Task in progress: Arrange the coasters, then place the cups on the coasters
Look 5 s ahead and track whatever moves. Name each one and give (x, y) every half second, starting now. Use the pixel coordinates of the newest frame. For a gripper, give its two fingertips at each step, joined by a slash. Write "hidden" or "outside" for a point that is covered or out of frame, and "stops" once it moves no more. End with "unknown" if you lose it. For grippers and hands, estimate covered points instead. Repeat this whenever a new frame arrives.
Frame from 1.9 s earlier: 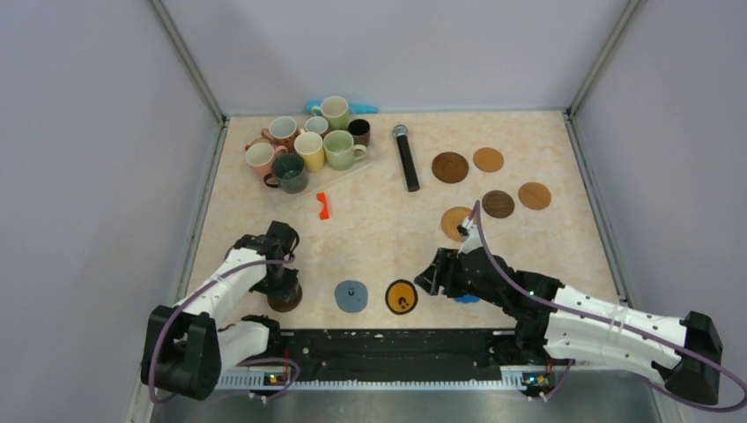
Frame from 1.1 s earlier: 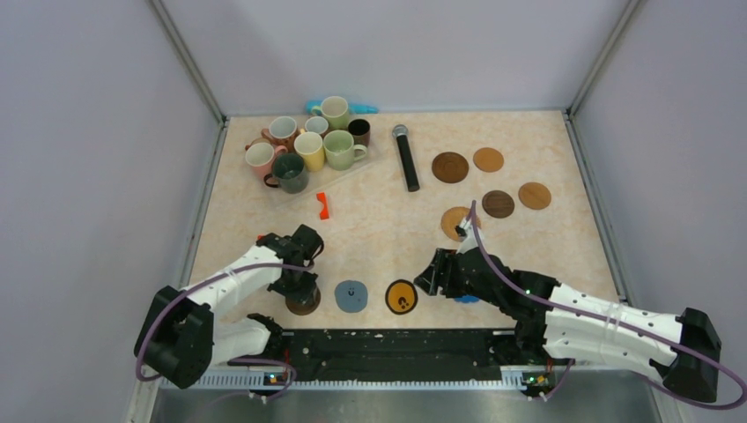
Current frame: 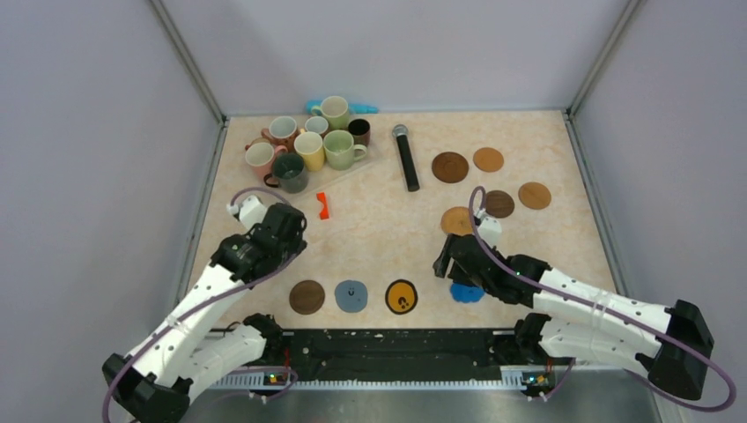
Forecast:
blue flower-shaped coaster: (467, 290) (467, 290) (467, 290) (463, 288) (460, 286) (455, 288) (441, 291) (426, 293) stops
robot's left gripper: (290, 249)/(299, 241) (250, 219)/(287, 208) (251, 222)/(290, 218) stops
robot's right gripper: (436, 264)/(459, 269) (462, 264)/(492, 280) (462, 275)/(488, 287) (455, 280)/(478, 287) (453, 276)/(479, 282) (453, 277)/(476, 281) (437, 288)/(459, 289) (419, 292)/(439, 291) (429, 293)/(450, 294) (436, 289)/(446, 290) (403, 279)/(409, 279)

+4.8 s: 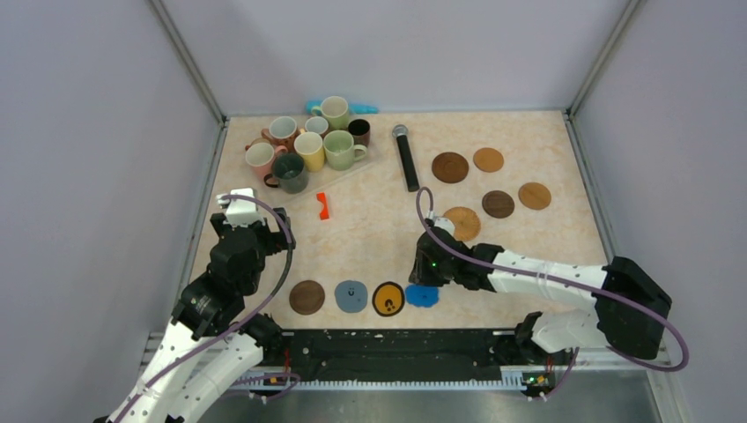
robot's right gripper: (410, 278)/(416, 278) (409, 289)/(414, 289) (427, 297)/(432, 297) (404, 276)/(408, 276) (399, 278)/(402, 278) (401, 283)/(405, 283) (405, 285)/(409, 286) (411, 288)/(414, 288) (399, 275)/(402, 275) (400, 279)/(403, 279) (405, 283)/(408, 283)

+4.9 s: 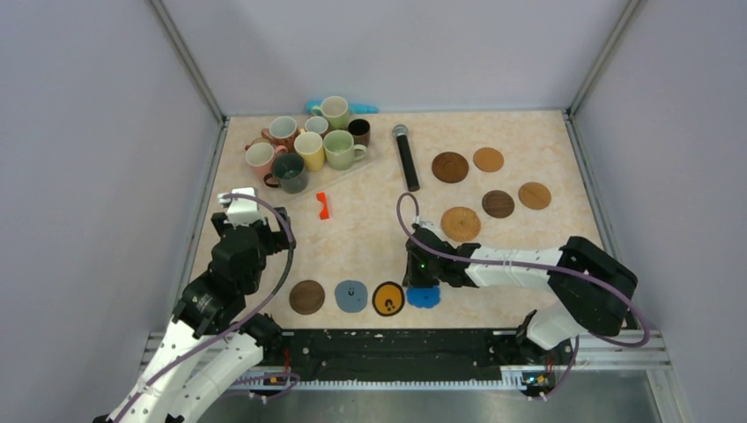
large tan woven coaster: (460, 223) (460, 223) (460, 223) (460, 223) (454, 224) (422, 230) (391, 236) (356, 248) (344, 254) (334, 259) (333, 260)
robot's right gripper: (404, 282)/(406, 282) (412, 287)/(414, 287) (421, 245)/(434, 246) (449, 216)/(469, 218) (443, 222)/(461, 223) (432, 226)/(445, 227) (380, 237)/(392, 236) (340, 255)/(350, 252) (325, 262)/(335, 259) (319, 264)/(329, 262) (317, 267)/(326, 264)

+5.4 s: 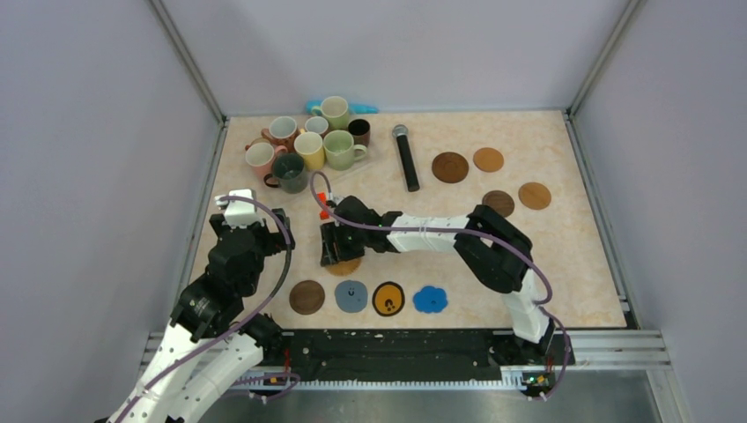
dark wooden coaster: (497, 203) hidden (497, 203) (497, 203) (495, 203) (478, 210) (435, 232) (400, 244) (383, 246) (373, 248) (371, 251)
robot's right gripper: (323, 262)/(338, 258) (408, 206)/(424, 207) (481, 191)/(492, 195) (480, 201)/(495, 205) (474, 201)/(487, 204) (461, 209)/(473, 212) (412, 237)/(423, 237) (374, 252)/(385, 250) (351, 248)/(361, 246) (347, 252)/(358, 250) (357, 260)/(368, 258)

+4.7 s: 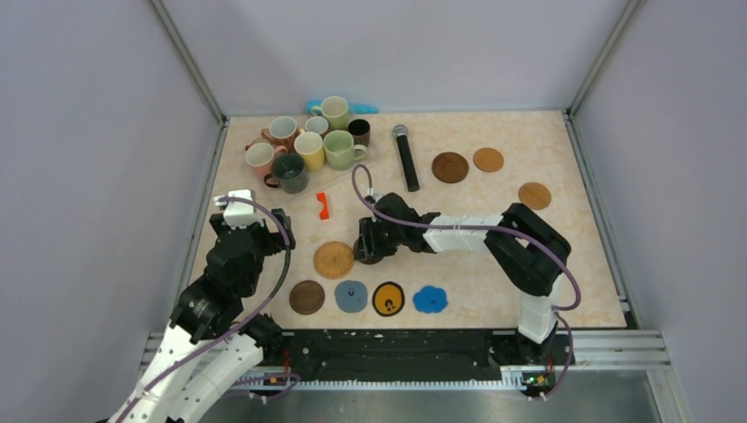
robot's right gripper: (355, 258)/(365, 256) (358, 264)/(369, 262) (357, 268)/(368, 267) (360, 270)/(371, 269) (360, 264)/(372, 262) (450, 187)/(455, 188) (521, 194)/(524, 195) (530, 189)/(535, 192) (521, 192)/(528, 195) (518, 191)/(525, 194) (509, 194)/(516, 196)

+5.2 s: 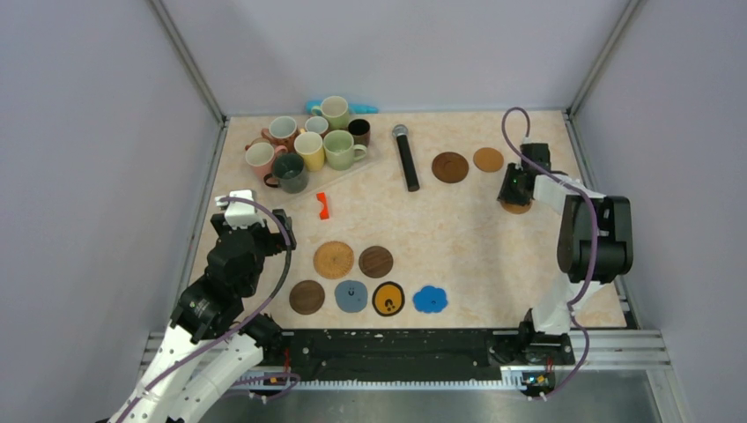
light wooden coaster: (515, 200) (472, 218) (447, 237) (423, 255) (416, 260) stops
robot's right gripper: (498, 199)/(504, 201) (459, 222)/(466, 223) (426, 248)/(432, 248) (406, 263)/(412, 262) (396, 267)/(402, 266) (401, 268)/(407, 267) (413, 270)/(420, 269) (416, 267)/(423, 266) (436, 202)/(443, 202) (471, 165)/(481, 168) (467, 165)/(476, 168)

